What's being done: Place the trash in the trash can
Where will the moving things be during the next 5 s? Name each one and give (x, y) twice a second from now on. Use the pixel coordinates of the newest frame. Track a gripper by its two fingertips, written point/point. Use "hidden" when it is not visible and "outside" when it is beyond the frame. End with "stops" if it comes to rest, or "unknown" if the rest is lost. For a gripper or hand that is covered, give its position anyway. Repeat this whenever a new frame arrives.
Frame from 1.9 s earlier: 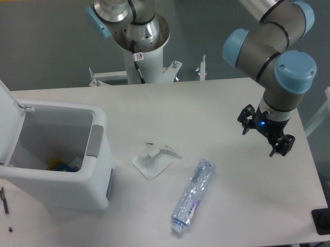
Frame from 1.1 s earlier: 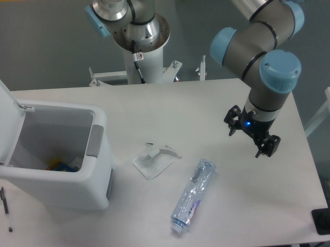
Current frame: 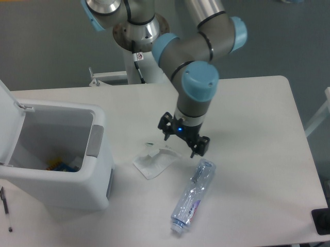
white plastic wrapper: (155, 161) (155, 161) (155, 161) (156, 160) (161, 162) (173, 170) (183, 179) (171, 174) (141, 163) (93, 148) (65, 152)
gripper: (192, 153)/(168, 138) (169, 156)/(147, 140) (156, 155)/(136, 139) (145, 155)/(140, 151) (144, 155)/(144, 155) (157, 162)/(157, 162) (169, 174)/(169, 174) (158, 165)/(158, 165) (126, 151)/(126, 151) (74, 138)/(74, 138) (51, 143)/(35, 133)

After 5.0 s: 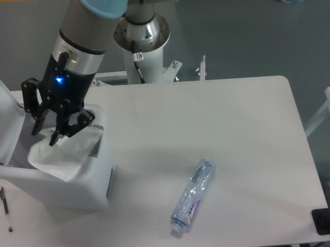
white plastic wrapper: (65, 152) (71, 159) stops
clear plastic bottle: (194, 195) (194, 195) (194, 195) (194, 195) (194, 195) (194, 195) (194, 195) (194, 195) (195, 194) (200, 189) (203, 186)
gripper: (51, 143)/(35, 133) (65, 148)/(27, 125) (131, 161)/(91, 144) (188, 193)/(151, 185) (207, 211)/(173, 202) (208, 226)/(177, 214) (203, 236)/(173, 223) (190, 235)/(166, 223) (176, 227)/(172, 225) (181, 223)/(181, 223) (186, 222)/(186, 222)

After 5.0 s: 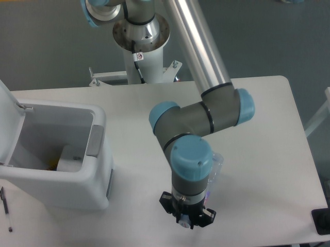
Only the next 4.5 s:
clear plastic bottle: (203, 186) (187, 188) (172, 184) (134, 167) (86, 157) (51, 146) (49, 146) (54, 148) stops
gripper: (186, 222)/(186, 222) (168, 225)/(168, 225) (150, 216)/(150, 216) (114, 192)/(114, 192) (66, 171)/(66, 171) (2, 147)/(2, 147) outside (26, 169)/outside (140, 179)/(100, 149) (247, 179)/(205, 160)

